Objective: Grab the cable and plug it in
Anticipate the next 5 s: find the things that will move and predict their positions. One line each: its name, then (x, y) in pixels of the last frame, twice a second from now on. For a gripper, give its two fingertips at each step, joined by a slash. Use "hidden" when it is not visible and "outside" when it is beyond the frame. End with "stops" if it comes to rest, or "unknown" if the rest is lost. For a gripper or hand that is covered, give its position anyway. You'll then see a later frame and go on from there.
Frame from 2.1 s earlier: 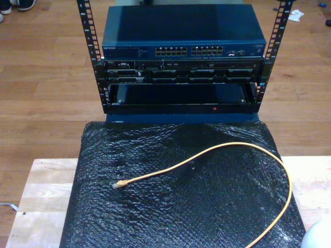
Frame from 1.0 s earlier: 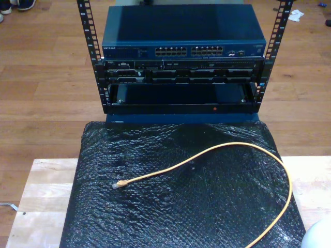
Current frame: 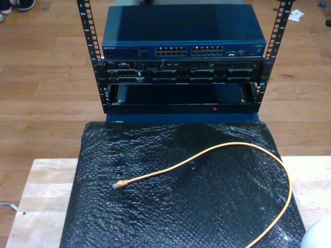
robot's left gripper: outside outside outside outside outside (4, 244)/outside (47, 213)/outside (65, 200)/(51, 235) (66, 201)/(53, 234) (66, 196)/(54, 230) (63, 195)/(52, 229)
robot's right gripper: outside outside outside outside outside outside outside outside outside (281, 115)/(268, 84) (225, 124)/(213, 94)

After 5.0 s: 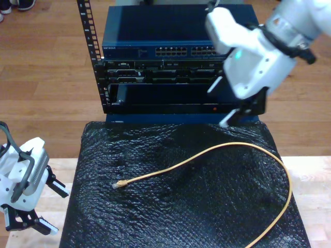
robot's left gripper: (63, 195)/(52, 229) (62, 195)/(51, 229) (45, 197)/(37, 230) (43, 200)/(36, 232) stops
robot's right gripper: (229, 123)/(217, 93) (188, 144)/(178, 116) (157, 168)/(149, 139) (144, 179)/(138, 151) (134, 189)/(128, 163) (135, 189)/(130, 167) (134, 186)/(130, 170) (132, 186)/(129, 172) (133, 185)/(130, 173) (134, 184)/(131, 173) (133, 181)/(132, 177)

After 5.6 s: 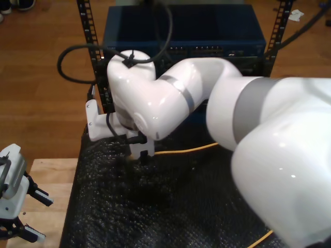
yellow ethernet cable: (249, 141) (268, 148) (281, 157) (284, 162) (281, 162) (275, 160) (271, 158) stops
robot's left gripper: (47, 203)/(38, 236) (67, 184)/(59, 216) (133, 153)/(124, 182) (157, 118)/(153, 145) (162, 119)/(157, 146) (165, 122)/(159, 147) (167, 114)/(163, 138) (165, 115)/(162, 135) (163, 117)/(161, 132) (164, 118)/(162, 131) (163, 118)/(161, 129)
robot's right gripper: (147, 155)/(146, 151) (174, 141)/(174, 137) (207, 137)/(207, 133) (217, 138)/(217, 134) (202, 135)/(202, 131) (190, 130)/(190, 126) (183, 134)/(183, 130) stops

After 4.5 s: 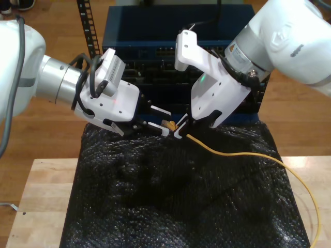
yellow ethernet cable: (271, 158) (271, 158) (271, 158) (271, 158) (271, 159) (271, 159) (270, 160) (265, 161) (260, 163) (255, 163) (250, 163)
robot's left gripper: (164, 118)/(162, 131) (163, 118)/(161, 129) (163, 120)/(162, 129) (163, 121)/(162, 128) (164, 123)/(163, 127) (164, 123)/(163, 127) (167, 122)/(166, 125) (159, 120)/(158, 123) (154, 112)/(152, 114) (151, 103)/(149, 105) (145, 111)/(142, 112)
robot's right gripper: (183, 133)/(183, 130) (183, 133)/(183, 130) (183, 133)/(183, 129) (183, 134)/(183, 130) (183, 133)/(183, 130) (185, 140)/(185, 119) (187, 124)/(185, 93) (192, 110)/(188, 73) (205, 110)/(195, 63) (212, 110)/(203, 57) (176, 113)/(167, 59)

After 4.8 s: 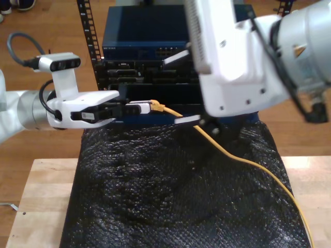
yellow ethernet cable: (251, 163) (248, 163) (241, 165) (234, 167) (230, 167) (229, 163) (228, 159) (229, 157) (228, 157) (227, 159) (230, 156)
robot's left gripper: (146, 110)/(144, 111) (142, 105)/(139, 106) (135, 104)/(131, 105) (131, 105)/(127, 105) (129, 105)/(124, 105) (128, 106)/(123, 106) (128, 107)/(124, 107) stops
robot's right gripper: (183, 118)/(173, 64) (174, 113)/(165, 59) (166, 116)/(157, 68) (156, 120)/(147, 76) (147, 113)/(141, 82) (146, 109)/(142, 85) (146, 108)/(142, 87) (145, 107)/(142, 91) (143, 107)/(141, 93) stops

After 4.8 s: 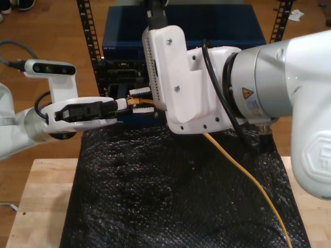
yellow ethernet cable: (228, 157) (232, 154) (233, 153) (232, 153) (231, 152) (242, 146) (254, 142) (271, 146) (289, 150) (302, 155) (307, 160)
robot's left gripper: (127, 109)/(123, 109) (128, 109)/(123, 109) (127, 108)/(123, 108) (131, 109)/(115, 109) (138, 109)/(106, 109) (142, 106)/(112, 107) (144, 102)/(120, 104) (140, 102)/(131, 112) (109, 131)/(108, 148) (70, 152)/(61, 179) (21, 184)/(0, 218)
robot's right gripper: (142, 108)/(140, 95) (142, 106)/(140, 96) (142, 104)/(141, 97) (143, 107)/(141, 100) (142, 105)/(141, 98) (138, 98)/(137, 92) (180, 80)/(180, 73) (213, 80)/(214, 75) (237, 98)/(238, 94) (243, 110)/(243, 106) (248, 119)/(249, 115)

